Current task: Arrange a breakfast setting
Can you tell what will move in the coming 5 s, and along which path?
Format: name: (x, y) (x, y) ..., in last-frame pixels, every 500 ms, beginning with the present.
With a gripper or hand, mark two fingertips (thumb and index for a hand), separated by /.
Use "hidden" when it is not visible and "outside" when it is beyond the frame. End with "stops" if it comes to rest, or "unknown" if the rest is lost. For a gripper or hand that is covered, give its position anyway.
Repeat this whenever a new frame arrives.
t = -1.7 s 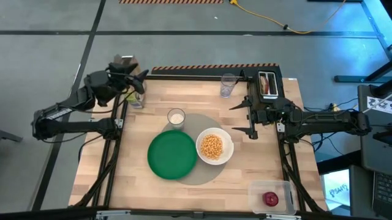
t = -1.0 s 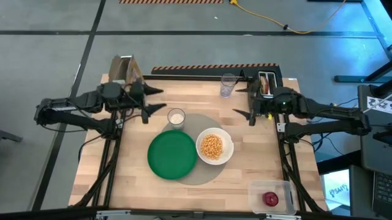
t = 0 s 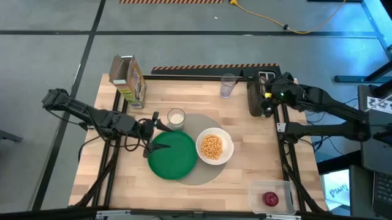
robot's right gripper: (257, 91)/(269, 79) (258, 87)/(271, 78) (260, 87)/(271, 78) (262, 89)/(270, 84) (262, 86)/(267, 82) (263, 85)/(267, 82) (263, 84)/(267, 81) (269, 76)/(273, 73) (263, 86)/(269, 81) stops

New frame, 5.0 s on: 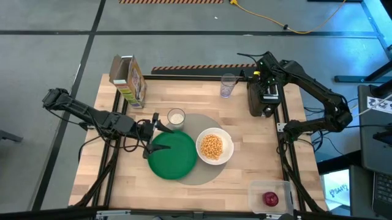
brown bread bun half: hidden hidden hidden hidden hidden hidden hidden hidden hidden (262, 79) (253, 78)
robot's right gripper: (262, 84)/(266, 81) (261, 85)/(265, 82) (261, 85)/(265, 82) (261, 86)/(266, 81) (259, 87)/(264, 83) (260, 86)/(264, 83) (259, 88)/(263, 84) (262, 87)/(263, 86) (266, 79)/(266, 79) (267, 73)/(268, 73) (260, 68)/(260, 68)

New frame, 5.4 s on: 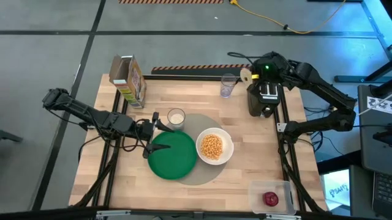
brown bread bun half: (247, 77) (229, 89) (219, 90) (209, 90) (200, 89) stops
robot's left gripper: (174, 133)/(171, 147) (174, 133)/(171, 147) (171, 141)/(167, 155) (166, 147)/(162, 161) (166, 146)/(162, 161) (166, 149)/(163, 163) (169, 149)/(166, 163) (172, 144)/(170, 158) (174, 139)/(173, 152) (171, 136)/(168, 149) (163, 121)/(163, 134)
robot's right gripper: (251, 74)/(251, 74) (235, 83)/(235, 83) (215, 101)/(215, 101) (199, 120)/(199, 120) (196, 123)/(196, 123) (180, 146)/(180, 146) (181, 152)/(180, 147) (184, 142)/(182, 136) (181, 144)/(179, 139) (193, 118)/(192, 112) (197, 95)/(197, 87)

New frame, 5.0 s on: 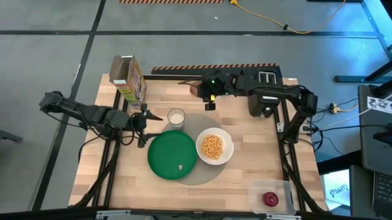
robot's right gripper: (197, 95)/(197, 87) (195, 88)/(196, 77) (194, 86)/(194, 76) (196, 98)/(195, 89) (196, 97)/(197, 89) (196, 99)/(197, 91) (197, 98)/(198, 90) (197, 98)/(198, 93) (198, 98)/(198, 93) stops

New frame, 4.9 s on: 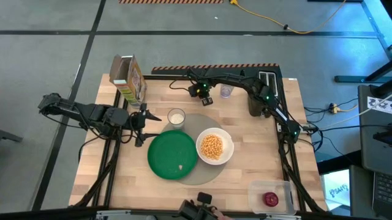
hand on the right: (209, 218)/(213, 210) (209, 219)/(214, 212) (208, 219)/(213, 213) (211, 218)/(217, 209) outside outside outside (202, 211)/(214, 206) stops
robot's right gripper: (200, 96)/(199, 94) (200, 93)/(199, 90) (199, 90)/(199, 89) (201, 96)/(201, 86) (197, 89)/(200, 78) (197, 91)/(201, 82) (198, 89)/(203, 82) (198, 87)/(201, 83) (200, 85)/(203, 82) (201, 85)/(203, 82) (199, 83)/(200, 80)

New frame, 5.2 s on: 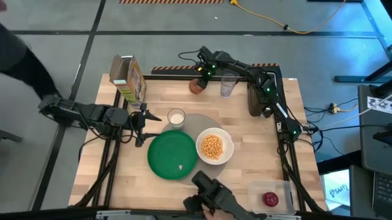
brown bread bun half: (197, 86) (195, 85) (191, 94) (184, 110) (178, 126) (174, 126) (171, 126) (171, 126) (170, 127) (169, 131) (167, 137)
robot's left gripper: (162, 121)/(161, 134) (162, 121)/(161, 134) (162, 121)/(161, 133) (164, 115)/(166, 126) (172, 123)/(173, 135) (172, 123)/(173, 135) (172, 128)/(173, 131) (171, 128)/(172, 131) (169, 129)/(169, 132) (168, 131)/(168, 134) (164, 141)/(163, 145)
robot's right gripper: (198, 84)/(200, 81) (200, 82)/(201, 77) (195, 90)/(195, 84) (187, 110)/(186, 104) (182, 126)/(181, 119) (176, 125)/(176, 119) (176, 126)/(176, 118) (176, 128)/(175, 120) (175, 130)/(175, 122) (186, 142)/(185, 134) (193, 154)/(192, 147)

